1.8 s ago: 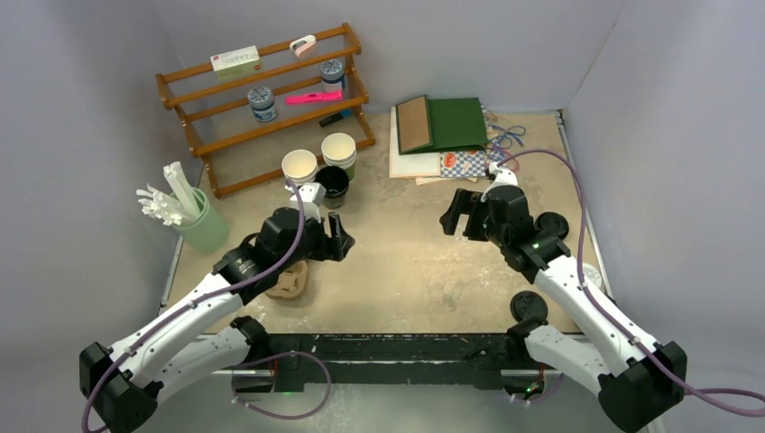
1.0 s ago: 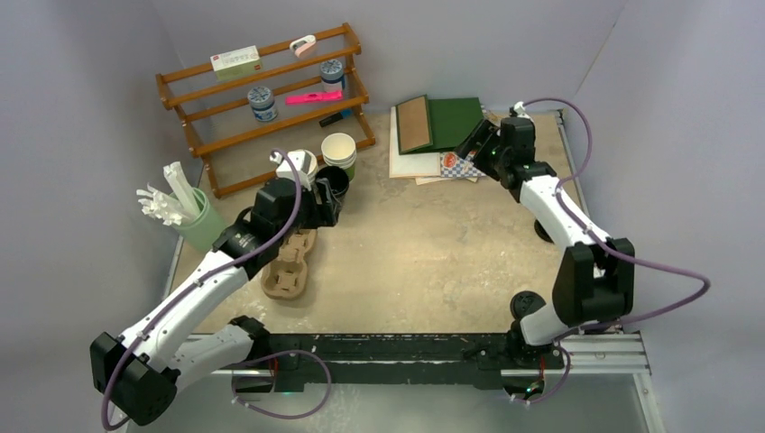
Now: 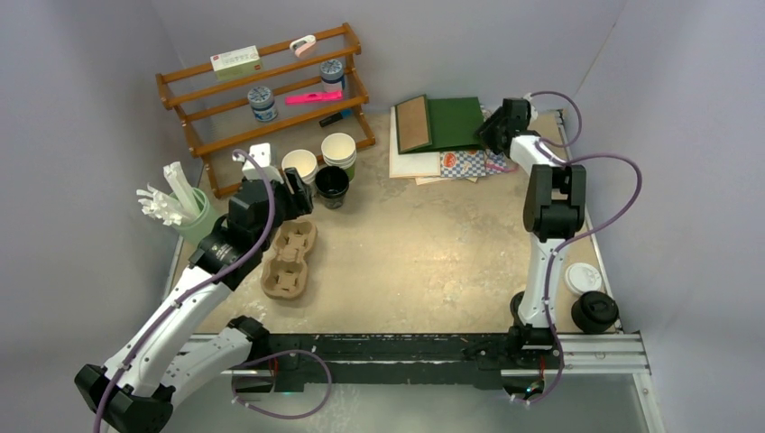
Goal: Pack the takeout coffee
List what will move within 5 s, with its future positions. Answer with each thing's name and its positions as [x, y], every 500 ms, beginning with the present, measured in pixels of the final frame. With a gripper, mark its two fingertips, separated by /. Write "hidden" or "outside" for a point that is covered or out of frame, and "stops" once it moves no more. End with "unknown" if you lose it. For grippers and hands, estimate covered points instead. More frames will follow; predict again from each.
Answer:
green paper bag: [440, 124] [439, 138] [435, 163] [420, 227] [420, 228] [420, 228] [412, 228] [408, 227] [410, 227] [414, 218] [396, 228]
robot's left gripper: [287, 189]/[309, 186] [305, 189]/[324, 189] [367, 214]/[386, 224] [385, 217]/[403, 222] [343, 221]/[361, 221] [294, 242]/[313, 238] [302, 246]/[324, 244] [332, 247]/[356, 252] [353, 255]/[374, 256] [374, 242]/[380, 242] [376, 167]/[377, 167]
robot's right gripper: [478, 133]/[487, 143] [488, 108]/[488, 108] [460, 142]/[460, 142] [457, 192]/[458, 192] [405, 267]/[421, 258] [386, 305]/[402, 289] [380, 255]/[380, 255] [395, 218]/[395, 218] [394, 217]/[394, 217] [398, 214]/[398, 214] [424, 180]/[438, 178]

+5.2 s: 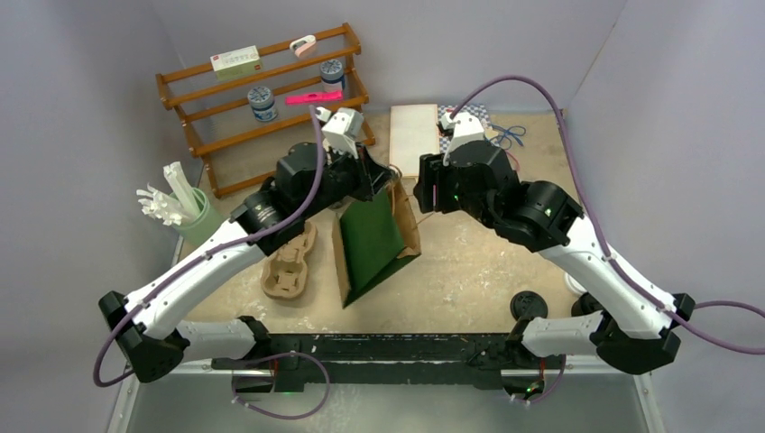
green paper bag: [375, 244] [394, 253] [401, 248] [415, 235] [421, 239] [421, 239] [414, 245] [407, 250] [412, 245] [424, 233] [421, 236]
robot's left gripper: [393, 171]/[394, 171] [402, 192]/[403, 193] [402, 191]/[403, 191] [367, 203]/[388, 210] [366, 243]/[388, 244] [381, 247]/[394, 247] [374, 257]/[381, 257] [364, 269]/[370, 268] [362, 275]/[368, 275] [361, 275]/[369, 275] [377, 251]/[390, 251]
robot's right gripper: [416, 189]/[440, 183] [405, 231]/[432, 221] [401, 226]/[406, 224] [417, 213]/[417, 213] [421, 221]/[421, 221] [418, 221]/[418, 221] [423, 220]/[423, 220] [426, 221]/[426, 221] [426, 221]/[426, 221] stops

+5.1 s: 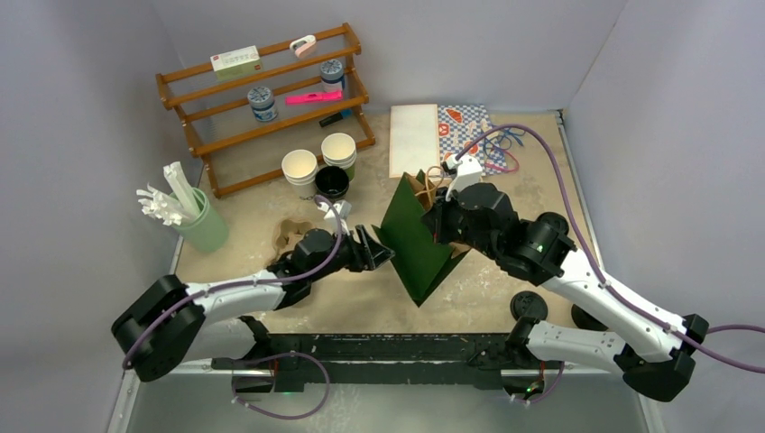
green paper bag: [421, 237] [421, 242] [427, 236] [429, 227] [428, 228] [440, 224] [428, 243] [430, 242] [432, 239] [432, 239] [432, 232]
robot's left gripper: [380, 252]/[393, 252] [389, 257]/[390, 257] [388, 263]/[389, 263] [386, 280]/[390, 278] [387, 262]/[391, 262] [362, 251]/[370, 250] [347, 237]/[362, 238] [307, 217]/[340, 214] [303, 220]/[335, 219] [294, 251]/[318, 248] [291, 254]/[314, 249]
robot's right gripper: [423, 216]/[423, 216] [426, 215]/[426, 215] [437, 213]/[437, 213] [438, 211]/[438, 211] [443, 199]/[443, 199] [438, 188]/[438, 188] [398, 202]/[431, 192] [416, 185]/[454, 175] [447, 202]/[486, 194] [453, 219]/[485, 212] [447, 208]/[452, 207]

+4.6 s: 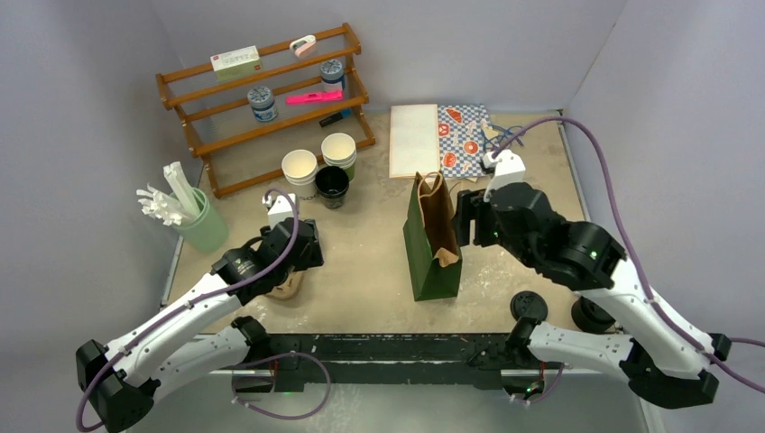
green paper bag: [432, 239] [432, 231] [433, 208] [434, 201] [434, 201] [434, 201] [434, 200] [433, 198] [432, 196] [434, 193] [440, 191]
brown cardboard cup carrier: [288, 258] [291, 259] [290, 260] [289, 260] [289, 260] [296, 257] [308, 255] [311, 256] [314, 258] [322, 263] [326, 264]
robot's left gripper: [294, 252]/[318, 248] [290, 254]/[314, 248] [290, 262]/[311, 255] [294, 263]/[309, 259] [298, 265]/[304, 264] [304, 256]/[305, 255] [310, 255]/[312, 255] [315, 259]/[318, 258] [316, 260]/[321, 259] [321, 262]/[330, 262] [333, 252]/[343, 255]
robot's right gripper: [452, 219]/[481, 213] [448, 205]/[450, 205] [454, 167]/[454, 167] [446, 159]/[476, 163] [448, 158]/[472, 159] [411, 164]/[426, 161] [346, 239]/[355, 235] [333, 263]/[345, 260] [327, 265]/[339, 263] [336, 263]/[351, 261] [359, 249]/[370, 249]

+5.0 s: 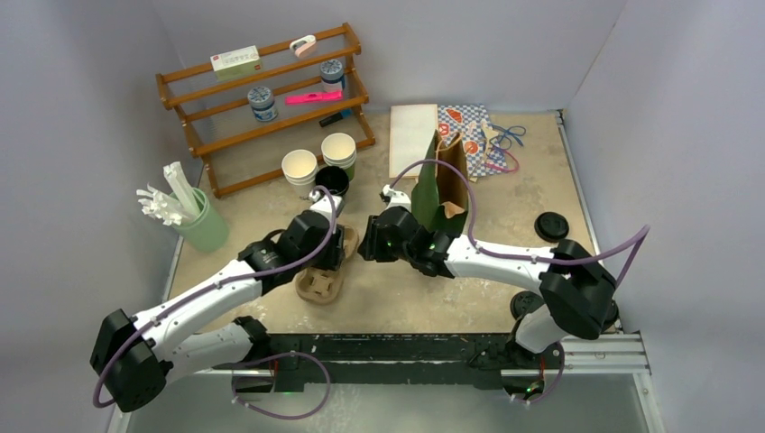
robot's left gripper: [333, 251]/[344, 255] [345, 244]/[354, 248] [350, 242]/[355, 244] [348, 238]/[353, 239] [343, 245]/[348, 247] stops
robot's right gripper: [359, 249]/[370, 249] [365, 251]/[374, 251] [366, 251]/[373, 251] [359, 250]/[368, 250] [356, 235]/[367, 236] [355, 239]/[363, 240] [354, 241]/[361, 241] [356, 240]/[361, 241] stops

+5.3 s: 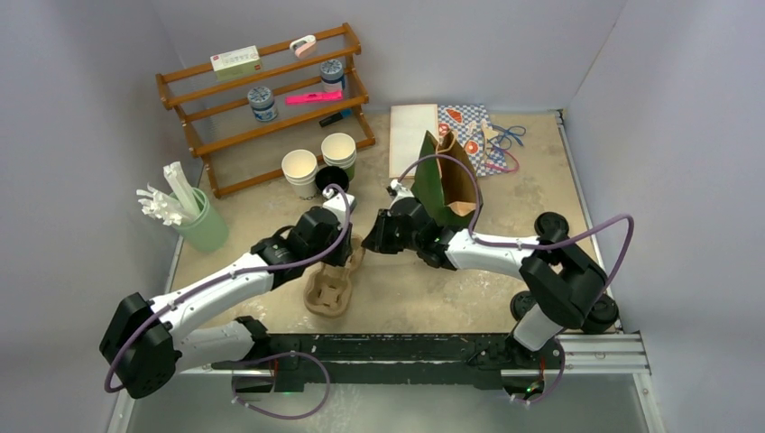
robot's left gripper: [347, 248]/[352, 250] [352, 252]/[360, 256] [353, 250]/[367, 256] [356, 246]/[364, 250] [356, 246]/[365, 250] [360, 248]/[361, 249] [358, 241]/[359, 241] [356, 244]/[358, 244] [353, 244]/[355, 244] [352, 237]/[353, 238] [349, 218]/[350, 218]
robot's right gripper: [363, 243]/[365, 243] [372, 239]/[374, 239] [373, 240]/[376, 240] [373, 240]/[376, 240] [374, 240]/[376, 240] [374, 240]/[376, 240] [367, 244]/[375, 245] [360, 245]/[369, 244] [359, 249]/[363, 249] [361, 252]/[366, 252] [347, 259]/[364, 252]

